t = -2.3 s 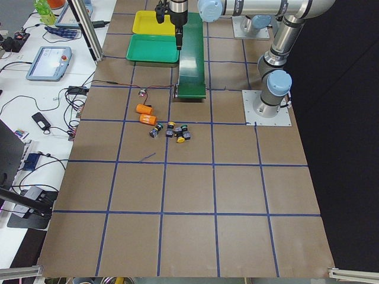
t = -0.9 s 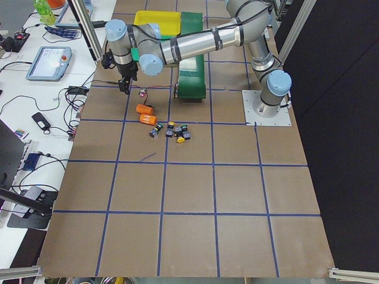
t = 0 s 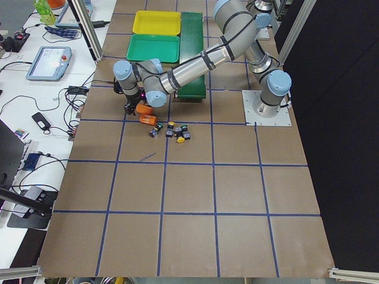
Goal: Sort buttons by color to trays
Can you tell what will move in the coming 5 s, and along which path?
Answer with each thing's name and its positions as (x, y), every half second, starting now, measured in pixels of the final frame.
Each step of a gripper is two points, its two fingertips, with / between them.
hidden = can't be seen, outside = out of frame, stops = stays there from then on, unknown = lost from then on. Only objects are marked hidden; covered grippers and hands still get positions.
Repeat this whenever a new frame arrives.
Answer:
plain orange cylinder: (144, 109) (144, 109) (144, 109) (147, 103) (166, 89) (182, 82) (186, 81) (190, 80) (191, 78) (191, 76) hidden
orange cylinder with white print: (148, 120) (145, 124) (143, 128) (138, 136) (131, 148) (128, 154) (127, 155) (127, 155) (128, 153) stops
robot's left gripper: (136, 114)/(146, 103) (140, 116)/(150, 105) (144, 113)/(149, 107) (143, 108)/(148, 102) (160, 88)/(165, 82) (181, 82)/(188, 78) (184, 80)/(193, 78) (185, 81)/(193, 79) (179, 78)/(193, 74) (162, 86)/(175, 78) (138, 120)/(149, 108)

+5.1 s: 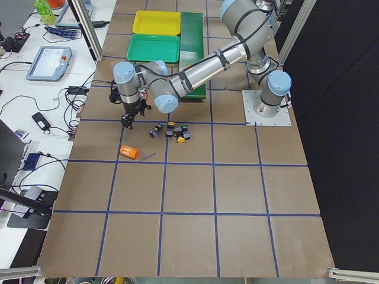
plain orange cylinder: hidden hidden (191, 69) (191, 66) (191, 64) hidden hidden (191, 59) hidden hidden (191, 52)
orange cylinder with white print: (129, 152) (129, 152) (129, 152) (131, 137) (133, 123) (155, 101) (178, 83) (185, 79) (188, 76) (190, 73) (192, 70)
robot's left gripper: (132, 128)/(143, 116) (117, 154)/(127, 141) (121, 158)/(130, 145) (122, 153)/(127, 146) (124, 130)/(130, 124) (152, 92)/(159, 89) (174, 82)/(182, 80) (181, 77)/(189, 77) (180, 73)/(192, 71) (168, 84)/(181, 77) (144, 116)/(156, 105)

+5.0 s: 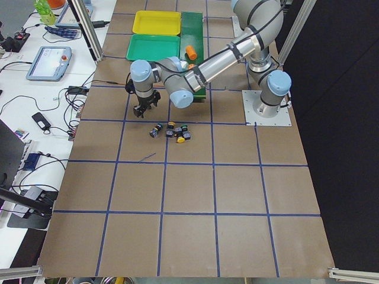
plain orange cylinder: (191, 52) (191, 50) (191, 48) (191, 47) (191, 45) (191, 43) (191, 41) (191, 39) (191, 38) (191, 36) hidden
orange cylinder with white print: (192, 70) (192, 69) (192, 67) (192, 65) (192, 63) (192, 61) (192, 59) (192, 58) hidden hidden hidden
green push button: (156, 130) (156, 130) (156, 130) (156, 130) (156, 130) (156, 130) (156, 129) (159, 122) (165, 105) (171, 91) (178, 84)
robot's left gripper: (144, 115)/(156, 105) (140, 131)/(151, 120) (147, 132)/(156, 119) (152, 137)/(160, 124) (150, 136)/(159, 122) (151, 133)/(158, 119) (153, 133)/(161, 120) (154, 133)/(161, 121) (154, 120)/(159, 108) (172, 95)/(172, 83) (187, 81)/(186, 71)

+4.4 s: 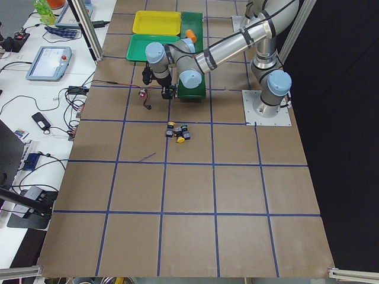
plain orange cylinder: (191, 36) hidden hidden hidden (191, 28) (191, 27) (191, 25) (191, 24) (191, 22) (191, 20) (191, 19)
orange cylinder with white print: hidden hidden (192, 49) (192, 48) (192, 46) (192, 43) (192, 41) (191, 39) (191, 38) (191, 36) (191, 34)
green push button: (170, 92) (177, 85) (183, 79) hidden hidden (185, 70) (185, 69) (185, 67) (185, 64) (185, 63) (185, 61)
yellow push button: (170, 129) (170, 129) (170, 129) (170, 129) (170, 129) (170, 129) (170, 129) (170, 129) (170, 129) (172, 111) (175, 94)
robot's left gripper: (168, 99)/(170, 87) (186, 82)/(185, 71) (184, 80)/(184, 68) (177, 86)/(175, 73) (160, 114)/(162, 99) (162, 135)/(164, 120) (163, 135)/(165, 120) (165, 135)/(167, 120) (171, 134)/(173, 119) (168, 131)/(171, 119) (168, 110)/(171, 99)

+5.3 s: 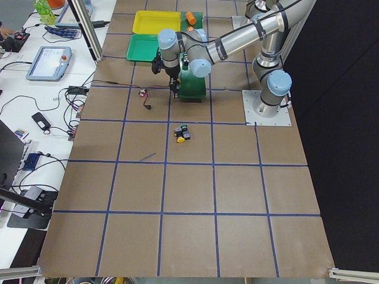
plain orange cylinder: (191, 18) (191, 16) (191, 15) (191, 13) (191, 12) (191, 10) (189, 9) (187, 9) (185, 8) stops
orange cylinder with white print: (191, 33) (191, 31) (191, 30) (191, 28) (191, 27) (191, 25) (191, 24) (191, 22) stops
green push button: (185, 60) hidden hidden hidden hidden (186, 50) (186, 48) (186, 47) (186, 45) stops
yellow push button: (176, 85) (180, 81) (183, 78) (187, 74) (187, 72) (187, 70) (187, 68) (187, 66) (187, 64) (187, 62) (187, 61)
yellow push button: (179, 135) (179, 135) (179, 135) (179, 135) (179, 135) (179, 135) (180, 135) (180, 135) (180, 135) (180, 134) (180, 125)
robot's left gripper: (175, 92)/(177, 81) (189, 82)/(189, 72) (182, 85)/(182, 73) (174, 110)/(172, 96) (175, 137)/(171, 123) (175, 141)/(174, 127) (178, 144)/(176, 128) (179, 142)/(176, 127) (179, 142)/(175, 127) (179, 141)/(176, 127) (176, 136)/(175, 124)
robot's right gripper: outside outside outside outside outside (201, 2)/outside (202, 13)/(192, 8) (201, 16)/(189, 14) (201, 20)/(188, 18) (202, 21)/(189, 20) (204, 24)/(191, 23)

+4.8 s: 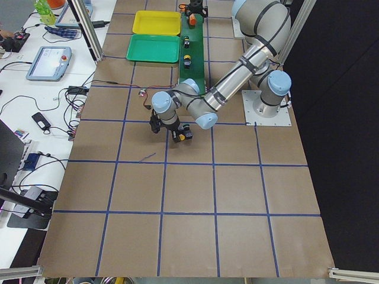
orange cylinder with white print: (192, 20) (192, 18) (192, 17) hidden hidden hidden hidden hidden hidden hidden (192, 8)
green push button: (187, 42) hidden hidden hidden hidden (187, 33) (187, 32) (187, 30) (183, 30) (177, 31) (170, 32)
yellow push button: (187, 61) hidden hidden (187, 55) (187, 53) (187, 52) (187, 50) (187, 48) (187, 46) (187, 44) (187, 42)
yellow push button: (180, 133) (180, 107) (180, 80) (183, 78) (184, 77) (184, 74) (184, 72) (184, 70) (184, 68) (184, 66) (184, 64)
green push button: (187, 131) (187, 131) (187, 131) (187, 131) (187, 131) (187, 131) (187, 131) (187, 131) (187, 129) (186, 125) (186, 122)
robot's left gripper: (179, 140)/(177, 128) (170, 113)/(171, 102) (178, 86)/(180, 76) (181, 84)/(184, 74) (178, 86)/(181, 74) (175, 120)/(173, 105) (185, 139)/(181, 124) (184, 139)/(180, 124) (187, 138)/(182, 123) (190, 138)/(184, 123) (187, 130)/(184, 118)
robot's right gripper: (204, 23)/(191, 22) (201, 26)/(189, 25) (197, 27)/(185, 25) (195, 27)/(183, 26) (195, 28)/(183, 26) (195, 28)/(183, 26) (195, 28)/(183, 26) (195, 28)/(183, 26) (192, 29)/(186, 28) (186, 27)/(182, 27) (175, 30)/(170, 29)

